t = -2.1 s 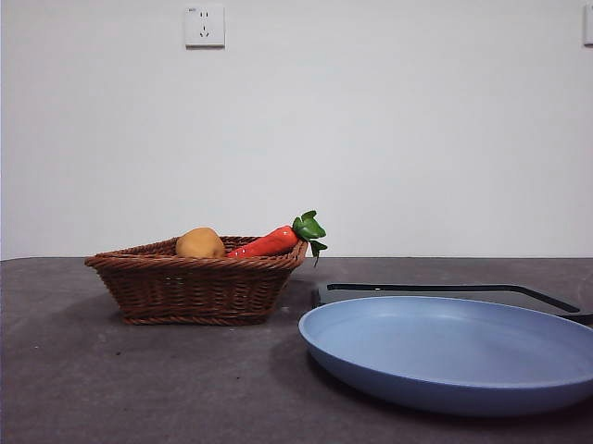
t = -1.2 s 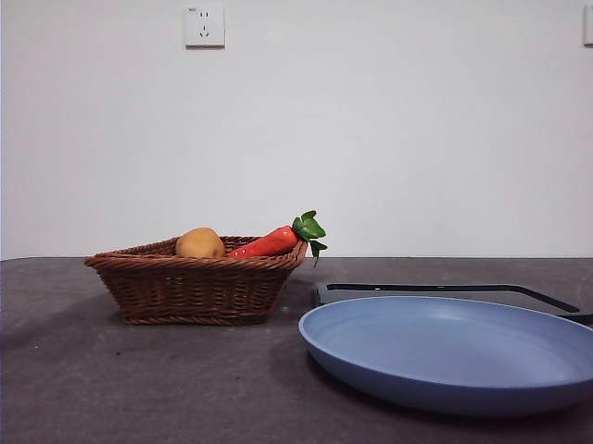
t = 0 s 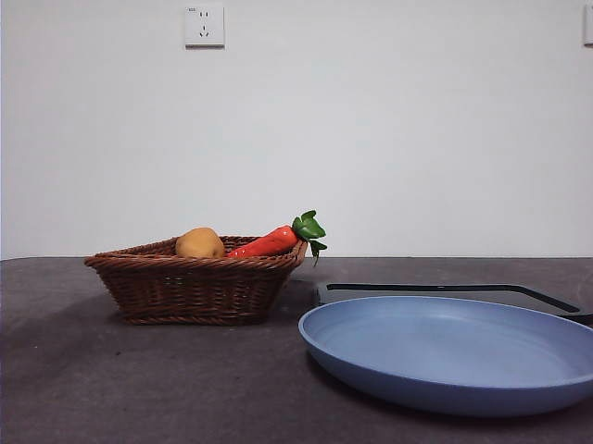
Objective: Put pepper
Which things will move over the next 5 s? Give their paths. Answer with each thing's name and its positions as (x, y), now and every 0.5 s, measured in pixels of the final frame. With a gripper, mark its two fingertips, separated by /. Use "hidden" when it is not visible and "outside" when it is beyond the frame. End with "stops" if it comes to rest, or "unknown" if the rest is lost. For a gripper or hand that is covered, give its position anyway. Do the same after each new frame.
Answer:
blue plate: (454, 354) (454, 354) (454, 354) (453, 354) (482, 206) (506, 123) (506, 124) (506, 124) (505, 129) (485, 165) (430, 227)
green pepper: hidden hidden hidden hidden hidden hidden hidden hidden hidden (249, 165) (349, 146)
left gripper: outside outside outside outside (66, 71)/(106, 34) (170, 185)/(210, 180) (176, 276)/(214, 274) (184, 296)/(220, 295) (191, 269)/(212, 270) (227, 179)/(250, 180) (322, 169)/(348, 164)
right gripper: outside (545, 199)/(591, 204) (536, 304)/(576, 310) (546, 336)/(562, 340) (583, 189)/(587, 194) outside outside outside outside outside (529, 222)/(537, 225)

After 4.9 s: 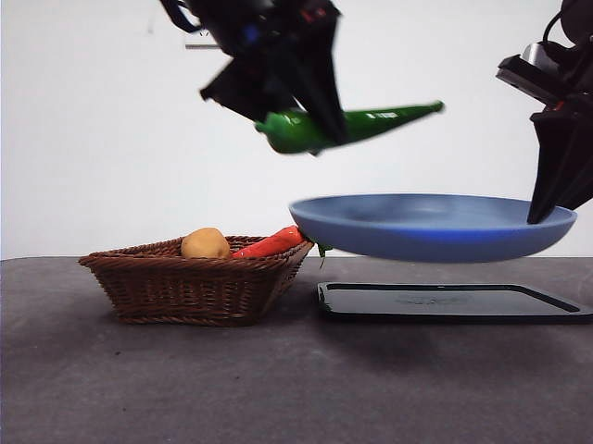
blue plate: (433, 227) (423, 227) (414, 226) (421, 215) (448, 250) (443, 278) (441, 286) stops
green pepper: (341, 127) (369, 195) (381, 210) (398, 201) (438, 242) (434, 271) (434, 278) stops
left gripper: (315, 152)/(342, 143) (338, 212)/(365, 215) (323, 217)/(370, 222) (301, 79)/(343, 52) outside outside outside outside outside outside outside
right gripper: (532, 222)/(540, 225) (522, 221)/(531, 225) (515, 218)/(524, 222) (518, 214)/(526, 217) (532, 249)/(538, 253) (523, 277)/(532, 280) (517, 277)/(543, 288) outside outside outside outside

